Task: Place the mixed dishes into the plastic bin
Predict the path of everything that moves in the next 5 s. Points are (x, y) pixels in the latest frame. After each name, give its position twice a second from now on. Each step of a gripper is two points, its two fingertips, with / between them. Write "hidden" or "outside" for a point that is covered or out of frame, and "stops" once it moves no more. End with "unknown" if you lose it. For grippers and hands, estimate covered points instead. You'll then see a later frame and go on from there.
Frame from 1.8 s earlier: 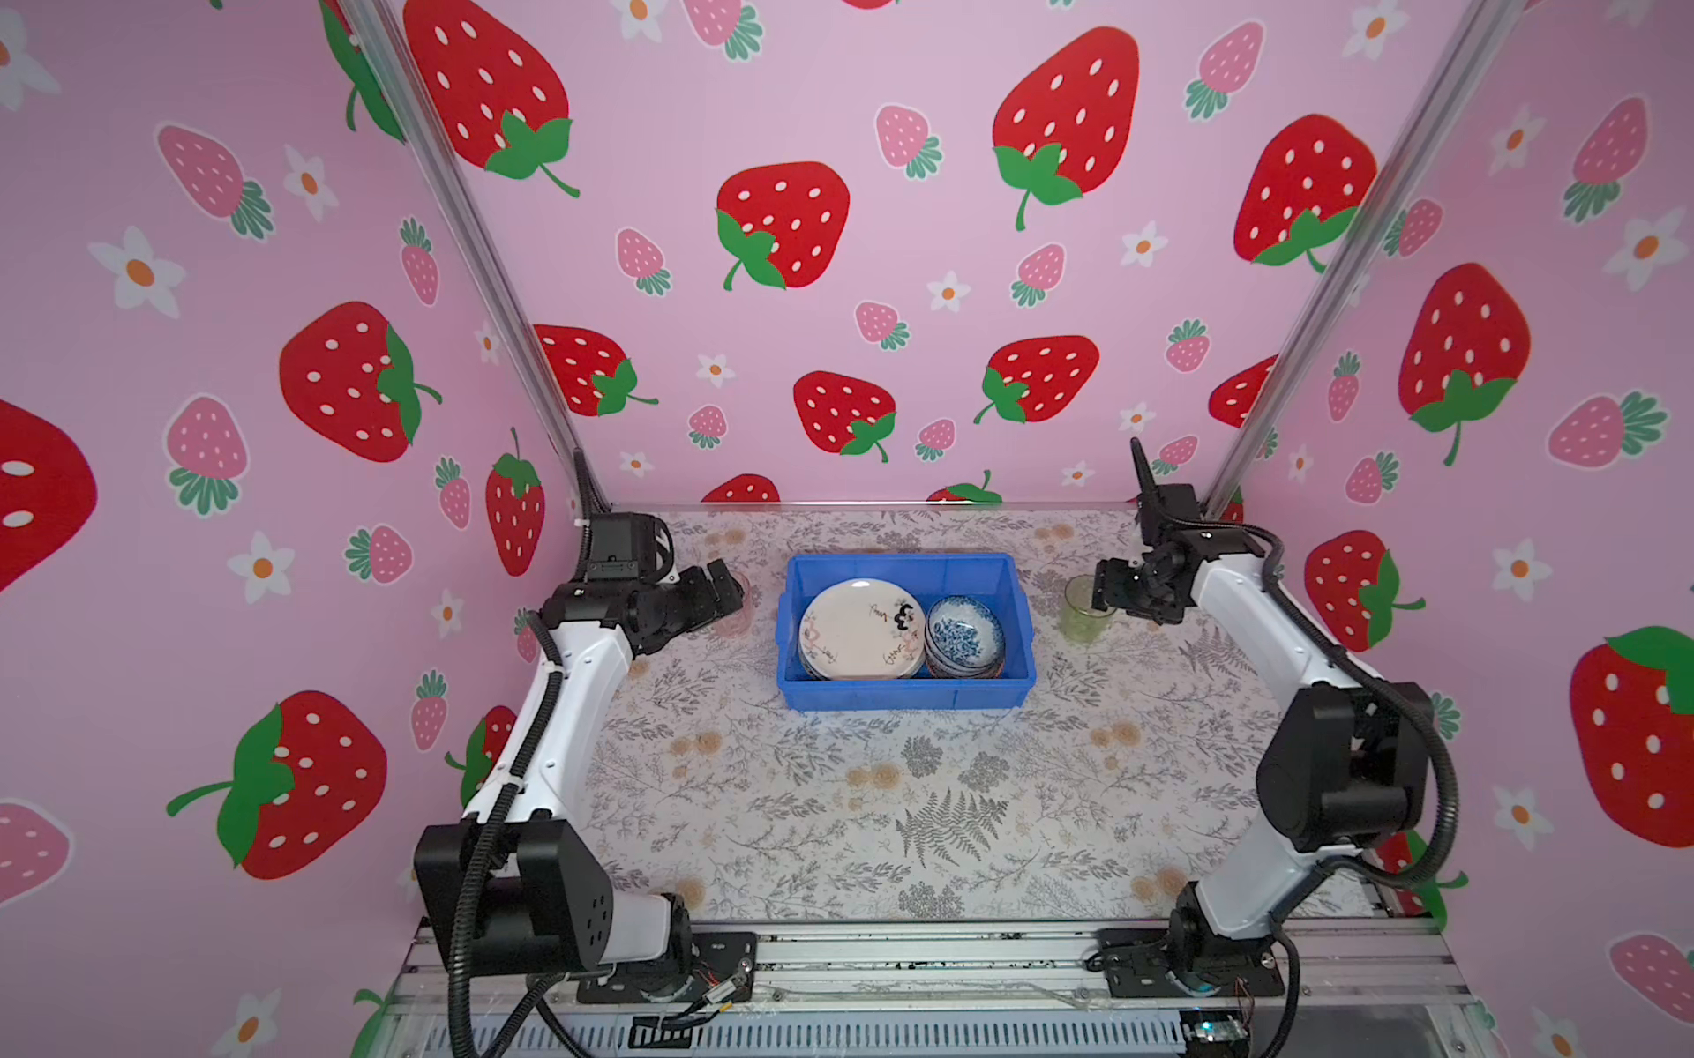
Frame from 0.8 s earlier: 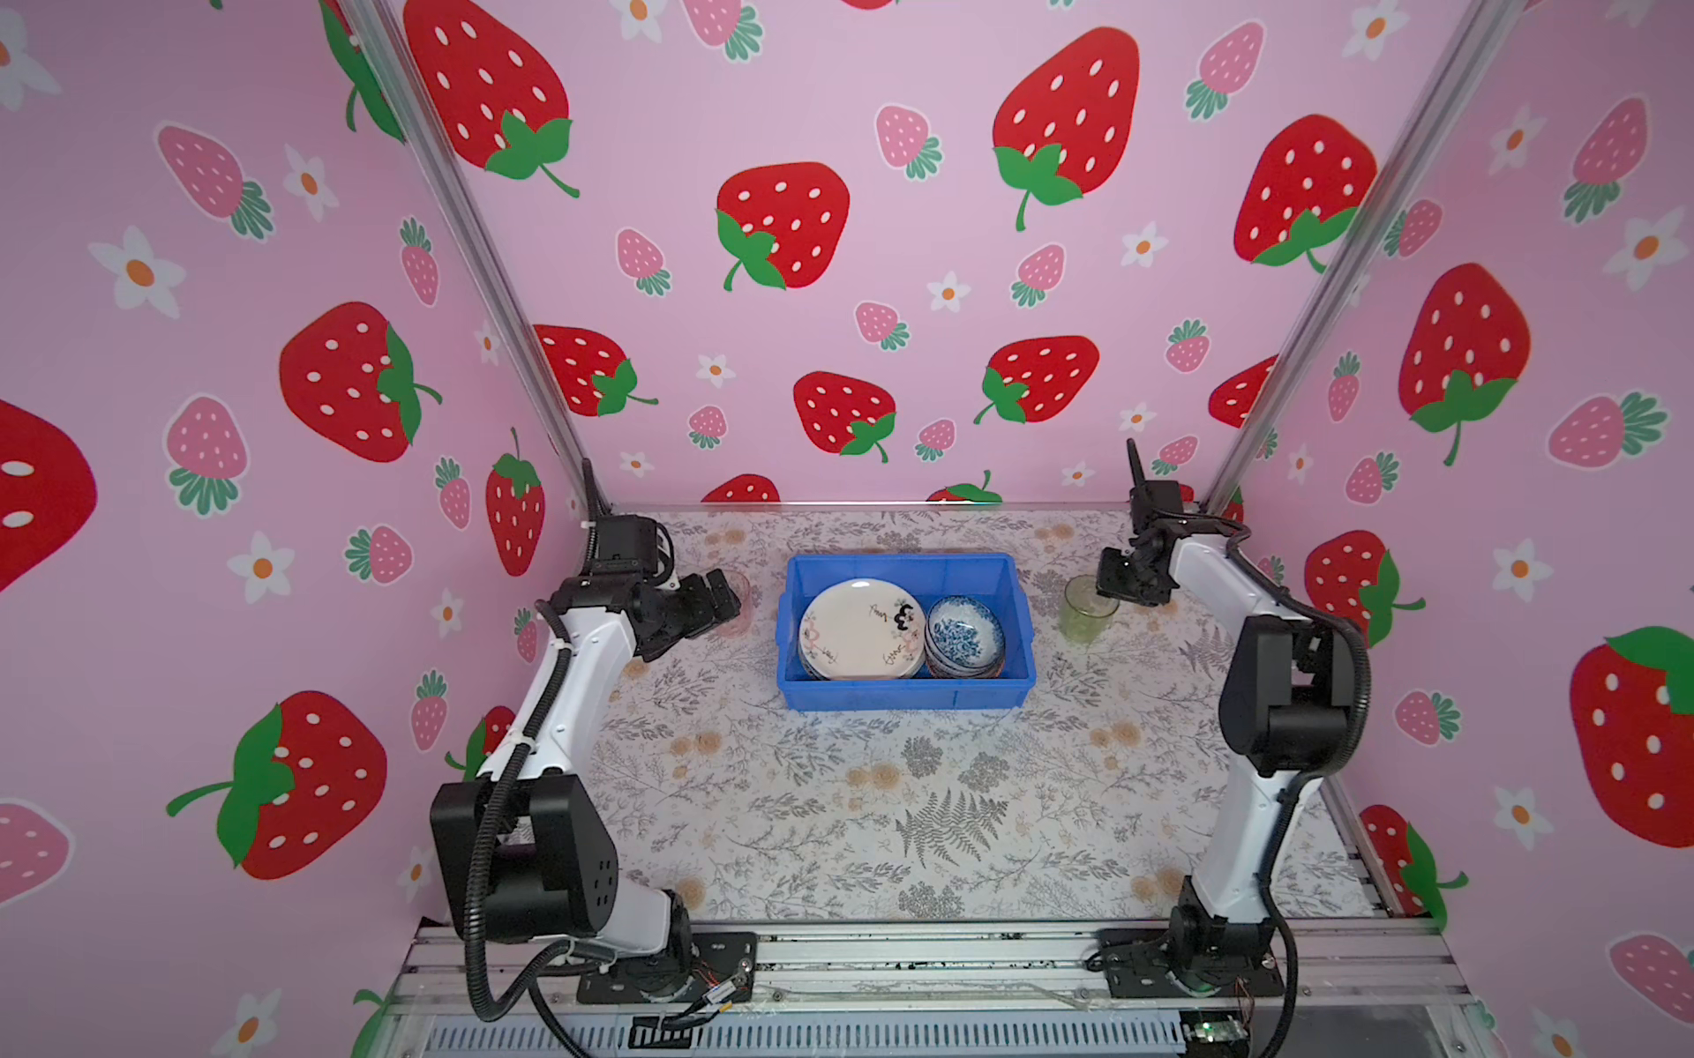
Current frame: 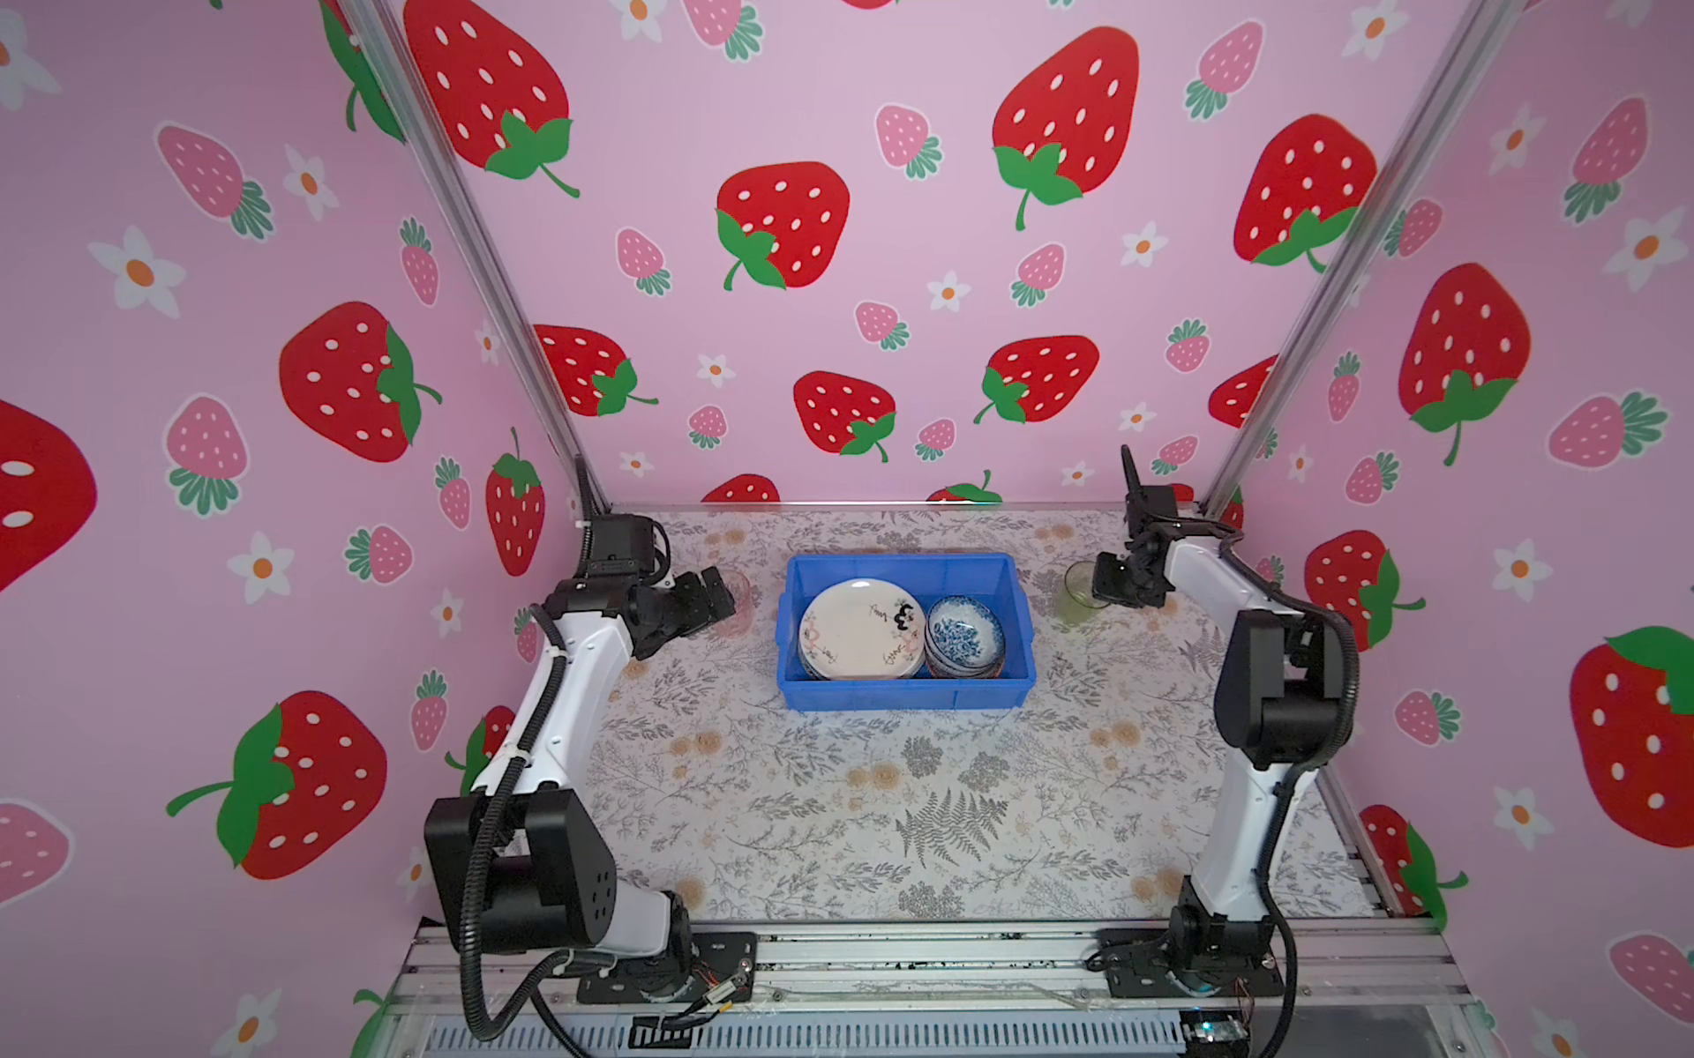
green translucent cup: (1080, 592) (1080, 592) (1067, 559) (1005, 551) (978, 563) (967, 573) (960, 580) stops
robot's right gripper: (1107, 593)/(1110, 594) (1105, 597)/(1107, 598) (1097, 568)/(1100, 568) (1028, 545)/(1031, 545) (996, 571)/(999, 571) (988, 584)/(990, 584) (982, 588)/(984, 588) (970, 583)/(978, 583) (959, 570)/(987, 569) (972, 533)/(1028, 533) (1008, 597)/(1067, 596)

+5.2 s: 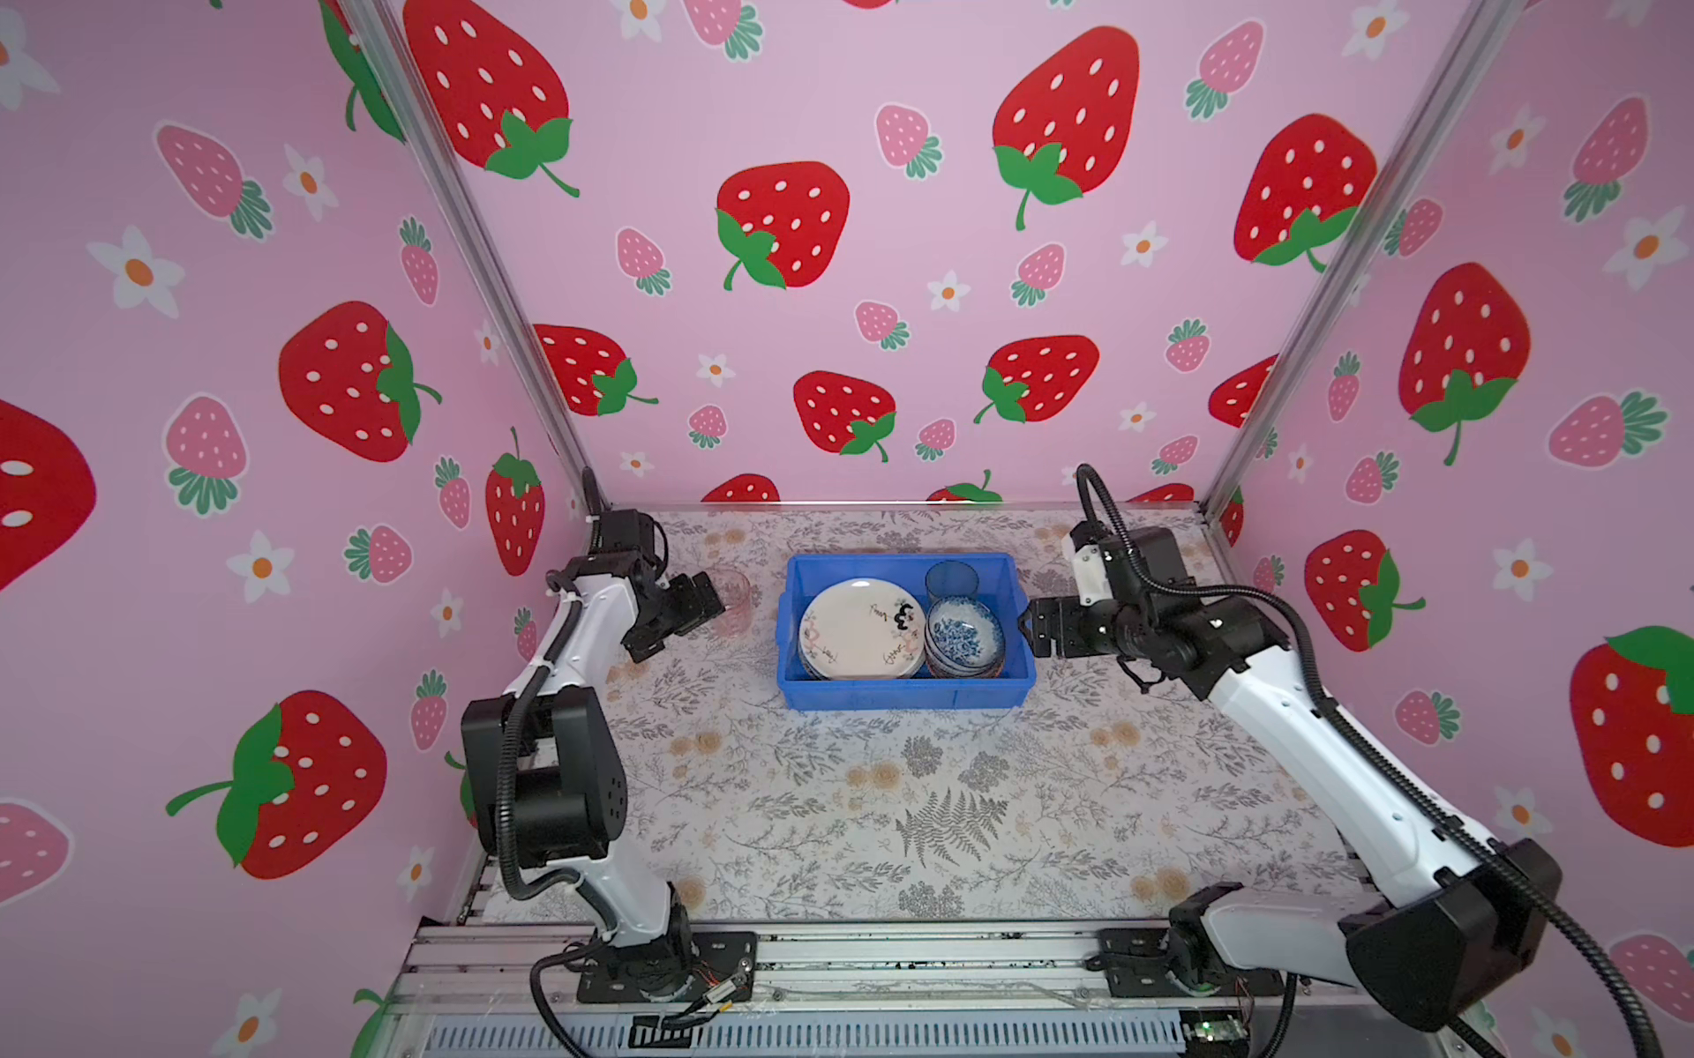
pink translucent cup: (731, 603) (731, 603) (734, 602) (741, 598) (779, 577) (865, 533) (932, 530) (953, 548) (948, 553) (945, 558) (941, 545)
robot's left gripper: (663, 639)/(716, 607) (669, 613)/(706, 589) (693, 606)/(714, 593) (711, 602)/(716, 599) (709, 589)/(711, 588) (803, 500)/(805, 500) (918, 535)/(921, 535) stops
robot's right gripper: (1018, 624)/(1078, 622) (1039, 643)/(1099, 643) (1046, 651)/(1108, 652) (1054, 657)/(1118, 659) (1068, 665)/(1133, 668) (1076, 672)/(1143, 676) stops

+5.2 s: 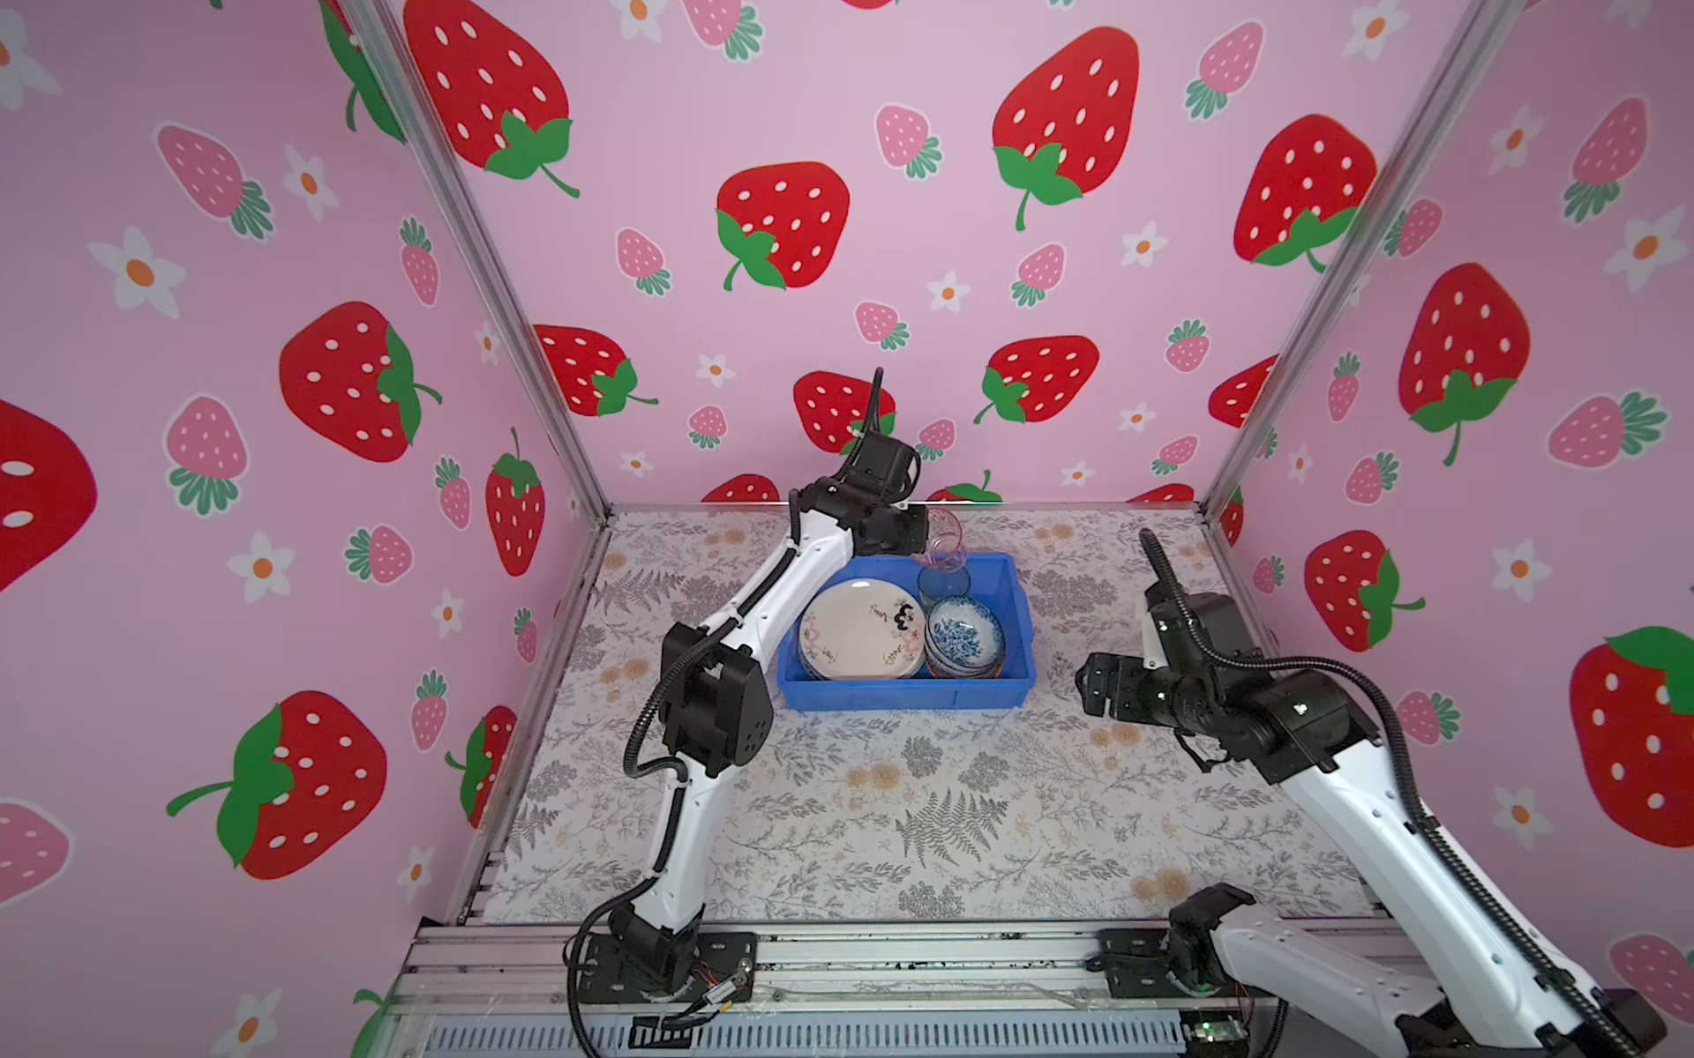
pink translucent cup: (940, 540) (932, 542) (932, 550) (934, 559) (936, 563) (941, 572) stops
robot's left gripper: (909, 535)/(912, 535) (900, 538)/(902, 538) (900, 545)/(903, 545) (902, 550)/(904, 551) (903, 555)/(906, 556) (908, 563)/(910, 563) (905, 557)/(937, 558) (890, 530)/(945, 532) (829, 530)/(891, 530) (764, 548)/(824, 537) (741, 543)/(797, 526)
robot's right gripper: (1079, 677)/(1146, 690) (1080, 681)/(1146, 694) (1080, 683)/(1146, 696) (1079, 683)/(1146, 696) (1078, 685)/(1146, 698) (1079, 685)/(1146, 698) (1079, 686)/(1146, 698) (1075, 678)/(1144, 689) (1050, 624)/(1118, 632) (1039, 593)/(1105, 602) (1036, 567)/(1103, 569)

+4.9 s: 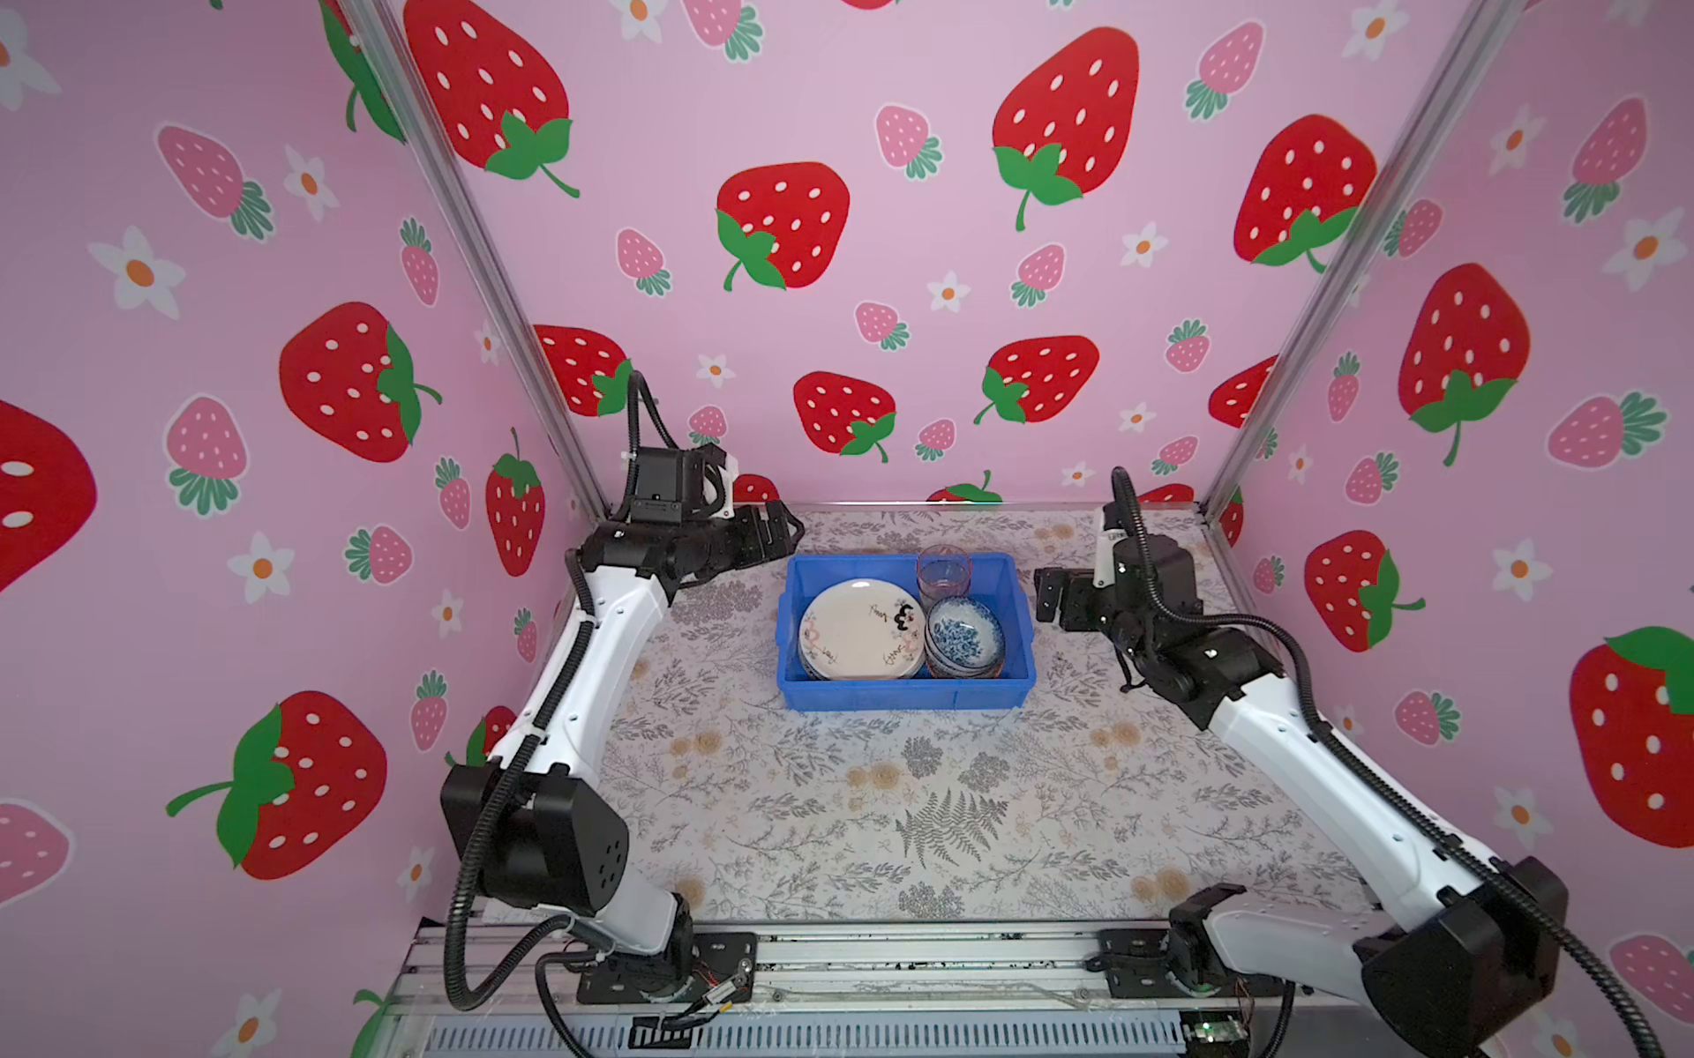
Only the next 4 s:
robot's left gripper: (743, 544)/(800, 528) (727, 559)/(788, 543) (681, 619)/(748, 613) (646, 653)/(715, 645) (658, 673)/(721, 663) (665, 660)/(726, 653) (676, 645)/(736, 642) stops
robot's right gripper: (1037, 572)/(1104, 576) (1035, 598)/(1102, 592) (1063, 595)/(1127, 595) (1090, 604)/(1155, 605) (1102, 626)/(1163, 629) (1103, 648)/(1166, 647) stops

